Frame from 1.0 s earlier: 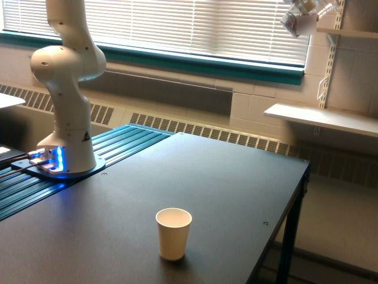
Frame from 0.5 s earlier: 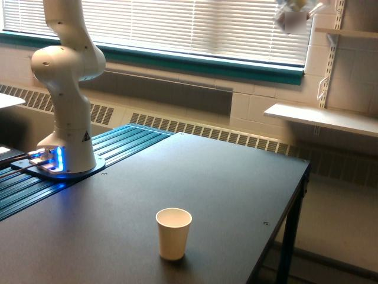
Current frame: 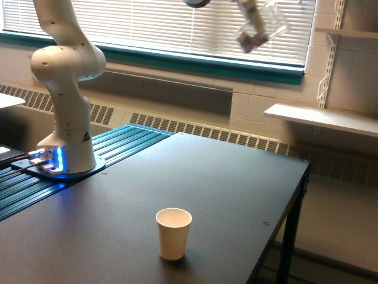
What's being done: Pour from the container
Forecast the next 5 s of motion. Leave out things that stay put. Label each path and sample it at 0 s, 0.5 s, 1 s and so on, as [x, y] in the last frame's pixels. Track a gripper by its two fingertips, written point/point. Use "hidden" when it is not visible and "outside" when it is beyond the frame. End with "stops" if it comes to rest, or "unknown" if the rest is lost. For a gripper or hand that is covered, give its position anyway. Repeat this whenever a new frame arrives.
clear plastic cup: [263, 27] [203, 80] [159, 125] [156, 146] [163, 150] [154, 161] [151, 174] [162, 181] [176, 182] [173, 182] [166, 183]
white paper cup: [174, 234] [174, 234] [174, 234] [174, 234] [174, 234] [174, 234] [174, 234] [174, 234] [174, 234] [175, 238] [178, 249]
wrapped peppermint candy: [249, 46] [189, 91] [148, 133] [147, 153] [153, 156] [143, 165] [139, 178] [151, 186] [166, 187] [162, 204] [142, 240]
wrapped peppermint candy: [255, 41] [196, 89] [154, 132] [152, 151] [158, 153] [150, 162] [146, 175] [158, 182] [173, 182] [169, 198] [154, 231]
wrapped peppermint candy: [261, 39] [201, 88] [160, 133] [158, 152] [165, 155] [157, 163] [154, 176] [166, 183] [180, 184] [174, 203] [156, 249]
wrapped peppermint candy: [251, 40] [193, 86] [151, 128] [150, 147] [156, 149] [147, 157] [144, 169] [156, 177] [171, 178] [170, 194] [165, 233]
wrapped peppermint candy: [246, 42] [186, 88] [147, 125] [148, 143] [155, 144] [147, 152] [144, 164] [157, 172] [173, 174] [170, 185] [163, 210]
wrapped peppermint candy: [243, 37] [184, 82] [149, 120] [150, 138] [157, 139] [150, 147] [149, 159] [161, 167] [173, 169] [170, 177] [163, 192]
gripper: [260, 30]/[260, 31] [204, 78]/[206, 78] [158, 125]/[161, 125] [152, 145]/[155, 145] [159, 148]/[162, 148] [151, 155]/[154, 155] [140, 168]/[143, 168] [156, 177]/[159, 177] [171, 175]/[175, 175] [165, 177]/[168, 177] [156, 178]/[159, 177]

